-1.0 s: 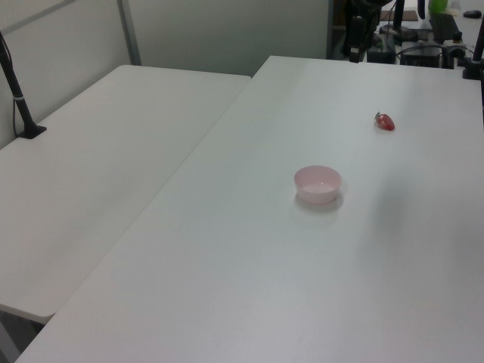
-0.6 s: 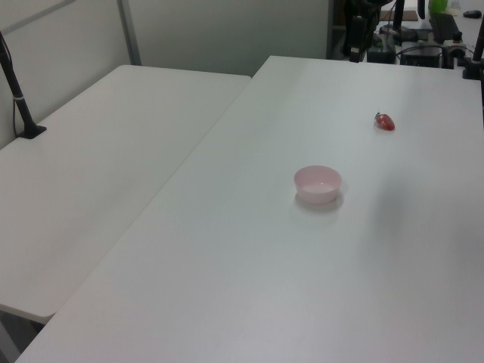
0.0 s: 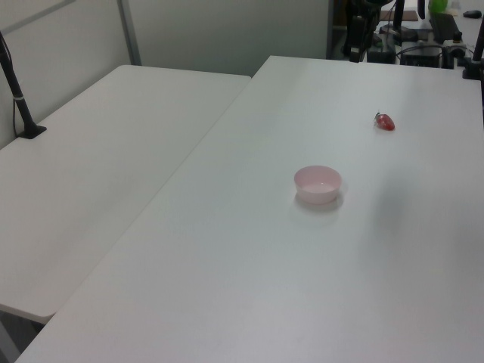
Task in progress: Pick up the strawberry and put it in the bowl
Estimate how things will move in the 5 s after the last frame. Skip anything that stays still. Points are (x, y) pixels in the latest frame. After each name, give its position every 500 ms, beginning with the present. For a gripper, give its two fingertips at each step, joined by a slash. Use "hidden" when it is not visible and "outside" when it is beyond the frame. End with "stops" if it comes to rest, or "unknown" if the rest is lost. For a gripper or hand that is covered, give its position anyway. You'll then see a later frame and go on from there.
gripper: (365, 49)/(354, 62) (365, 49)/(354, 62) (365, 49)/(354, 62) (365, 49)/(354, 62) (365, 49)/(354, 62) (365, 49)/(354, 62) (365, 49)/(354, 62) (376, 41)/(369, 55) (396, 48)/(385, 61) (383, 113)/(369, 126) (394, 109)/(379, 121)

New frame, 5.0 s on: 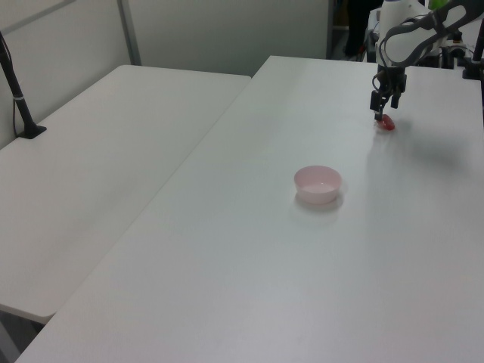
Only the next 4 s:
red strawberry: (385, 122) (385, 122) (381, 124) (356, 129) (330, 146) (319, 175) (318, 184) stops
gripper: (393, 109)/(378, 121) (395, 120)/(378, 132) (383, 125)/(376, 131) (361, 135)/(356, 141) (329, 147)/(323, 154) (321, 169)/(312, 178) (321, 151)/(303, 167) (361, 69)/(342, 85) (375, 40)/(359, 54)

